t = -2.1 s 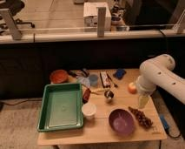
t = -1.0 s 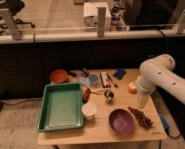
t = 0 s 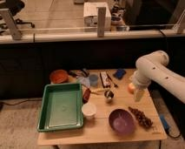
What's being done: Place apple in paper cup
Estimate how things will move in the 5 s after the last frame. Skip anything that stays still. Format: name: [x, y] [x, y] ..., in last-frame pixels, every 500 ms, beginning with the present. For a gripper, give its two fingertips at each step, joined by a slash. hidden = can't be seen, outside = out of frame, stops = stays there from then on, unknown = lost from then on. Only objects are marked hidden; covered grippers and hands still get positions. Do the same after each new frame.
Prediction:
robot's right gripper: [138, 100]/[133, 81] [137, 95]/[132, 76] [136, 93]/[132, 75] [134, 93]/[131, 75] [133, 92]/[130, 75] [132, 92]/[129, 76] [132, 93]/[129, 76] [131, 93]/[128, 77] [131, 93]/[128, 77] [130, 93]/[127, 78] [129, 93]/[126, 80]

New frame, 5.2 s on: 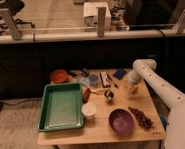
red-yellow apple: [133, 88] [133, 88] [133, 88] [133, 88] [133, 88] [133, 88] [131, 88] [129, 89] [126, 89] [124, 89] [121, 90]
robot's right gripper: [128, 92]/[126, 80] [128, 92]/[126, 81] [129, 94]/[126, 79] [131, 94]/[128, 79] [137, 93]/[133, 80] [135, 89]/[134, 85] [134, 88]/[134, 87] [130, 86]/[129, 84] [127, 86]/[126, 84] [124, 86]/[123, 84] [118, 87]/[117, 85]

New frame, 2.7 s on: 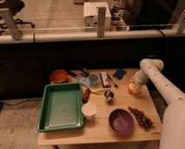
red-yellow apple: [133, 88] [130, 88] [128, 89] [125, 89] [123, 90] [120, 90] [118, 90] [115, 91] [112, 91] [110, 92] [107, 92]
robot's right gripper: [135, 88]/[134, 86] [134, 88]/[134, 86] [130, 87]/[129, 85] [125, 86]/[125, 84] [121, 87]/[120, 85] [116, 87]/[114, 85] [111, 88]/[110, 86] [106, 88]/[105, 87] [111, 91]/[106, 86] [107, 92]/[101, 86] [109, 92]/[105, 88]

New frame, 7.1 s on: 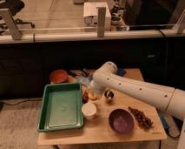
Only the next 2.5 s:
red-yellow apple: [93, 95] [88, 97] [89, 97] [88, 96] [88, 97] [89, 101]
robot's right gripper: [94, 95]/[93, 94] [91, 97]/[89, 96] [91, 96]/[89, 95] [90, 94]/[88, 93] [90, 97]/[88, 96] [91, 101]/[89, 100]

